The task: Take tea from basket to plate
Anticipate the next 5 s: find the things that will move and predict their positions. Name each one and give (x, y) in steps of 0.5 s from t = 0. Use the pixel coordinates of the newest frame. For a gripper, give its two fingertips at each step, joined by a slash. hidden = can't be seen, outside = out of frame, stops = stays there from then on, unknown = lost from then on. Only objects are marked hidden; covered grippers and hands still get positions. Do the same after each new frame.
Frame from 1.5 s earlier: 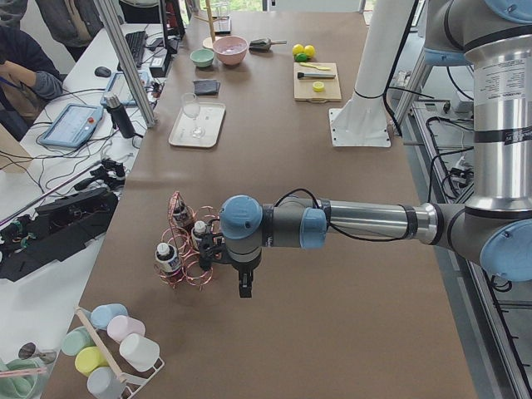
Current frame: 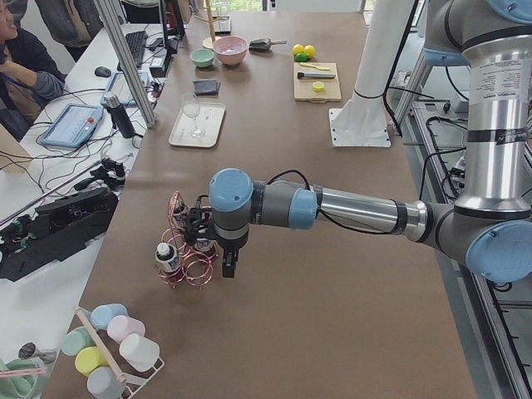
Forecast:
copper wire basket: (189, 246) (189, 246) (189, 246) (189, 246) (189, 246) (189, 246) (189, 246) (189, 246) (189, 246) (191, 239) (196, 220)
tea bottle with white cap: (184, 219) (184, 219) (184, 219) (184, 219) (184, 219) (184, 219) (184, 219) (184, 219) (184, 219) (184, 212) (184, 195)
tea bottle with white cap: (170, 262) (170, 262) (170, 262) (170, 262) (170, 262) (170, 262) (170, 262) (170, 262) (170, 262) (172, 255) (177, 237)
tea bottle with white cap: (204, 240) (204, 240) (204, 240) (204, 240) (204, 240) (204, 240) (204, 240) (204, 240) (204, 240) (205, 233) (208, 215)
robot's left gripper: (231, 272)/(235, 242) (224, 269)/(230, 238) (224, 268)/(229, 237) (212, 260)/(227, 233) (196, 252)/(223, 232) (170, 228)/(204, 219) (139, 209)/(174, 207) (147, 206)/(180, 204) (160, 211)/(190, 209) (169, 208)/(184, 208) (177, 196)/(184, 195)

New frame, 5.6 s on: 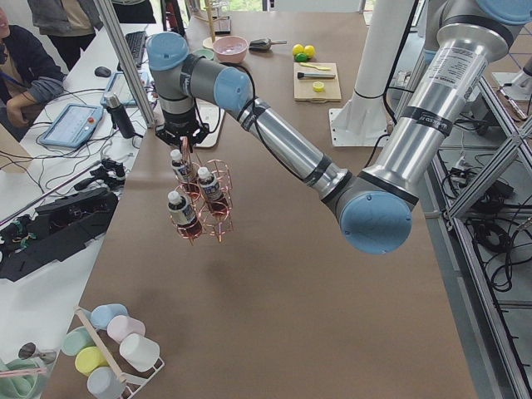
copper wire basket: (202, 197) (221, 162) (241, 130) (257, 116) (264, 113) (268, 113) stops
tea bottle with white cap: (185, 174) (207, 141) (228, 112) (245, 99) (253, 96) (257, 97) stops
tea bottle with white cap: (184, 214) (205, 177) (227, 143) (245, 127) (253, 123) (256, 122) stops
tea bottle with white cap: (213, 191) (231, 157) (250, 126) (266, 112) (273, 108) (276, 108) stops
robot's left gripper: (184, 149)/(191, 149) (201, 110)/(208, 110) (228, 86)/(234, 86) (251, 76)/(257, 76) (262, 73)/(268, 73) stops
robot's right gripper: (273, 4)/outside (273, 3)/outside (262, 4)/outside (254, 9)/(250, 5) (246, 13)/(240, 10) (242, 27)/(234, 25) (251, 48)/(242, 43) (257, 67)/(247, 59) (262, 77)/(252, 69) (259, 83)/(250, 74) (256, 86)/(249, 79)

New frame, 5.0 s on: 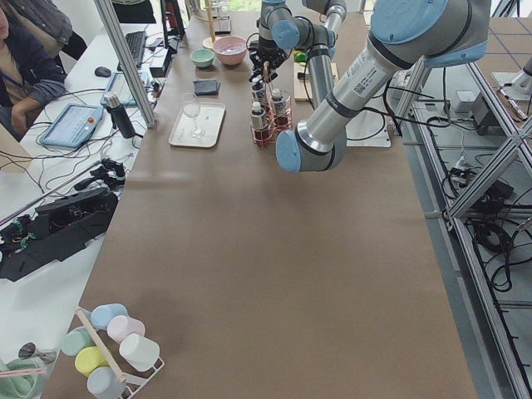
tea bottle with white cap: (259, 98) (259, 93) (252, 81) (241, 64) (228, 49) (214, 59) (200, 69) (196, 80) (199, 90) (200, 95) (200, 96)
robot's right gripper: (256, 86)/(249, 79) (255, 82)/(251, 79) (246, 64)/(242, 61) (235, 43)/(231, 40) (219, 23)/(215, 20) (199, 23)/(196, 20) (188, 41)/(185, 38) (189, 67)/(187, 63) (192, 75)/(191, 71) (194, 78)/(192, 73) (198, 74)/(193, 64)

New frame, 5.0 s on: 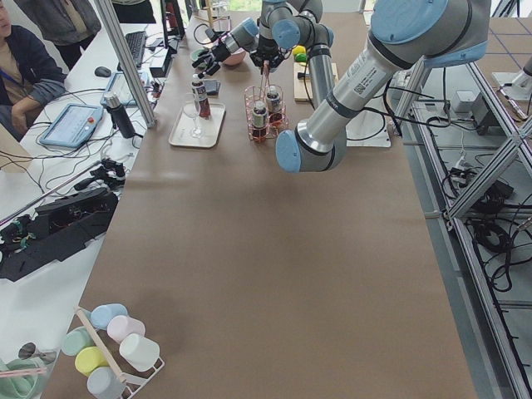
copper wire basket: (265, 109) (258, 106) (236, 125) (206, 153) (183, 182) (180, 210) (177, 238) (175, 259) stops
tea bottle with white cap: (258, 121) (248, 119) (222, 139) (189, 168) (162, 198) (157, 229) (153, 259) (150, 280) stops
tea bottle with white cap: (274, 106) (267, 104) (245, 122) (215, 150) (192, 179) (189, 206) (186, 234) (184, 254) stops
robot's left gripper: (262, 74)/(267, 75) (254, 71)/(259, 71) (234, 77)/(240, 78) (197, 104)/(204, 105) (161, 146)/(168, 147) (145, 190)/(153, 190) (148, 221)/(156, 221) (151, 230)/(159, 230) (152, 229)/(159, 229) (144, 225)/(166, 226) (143, 233)/(178, 228)
robot's right gripper: (198, 75)/(192, 65) (216, 50)/(211, 41) (236, 29)/(234, 21) (263, 17)/(262, 8) (275, 12)/(274, 5) (273, 9)/(274, 3) stops

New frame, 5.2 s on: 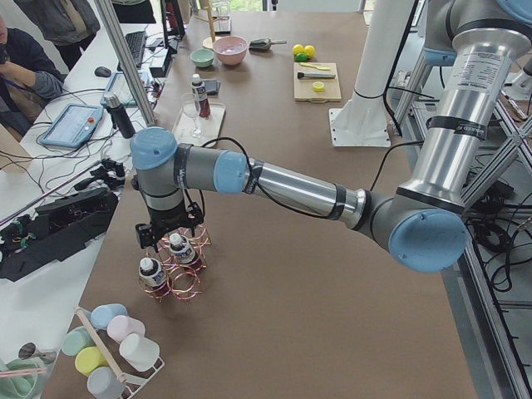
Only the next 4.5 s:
robot's left gripper: (158, 249)/(191, 235) (201, 270)/(212, 240) (228, 281)/(232, 251) (245, 296)/(248, 266) (240, 296)/(244, 266) (238, 295)/(242, 265) stops

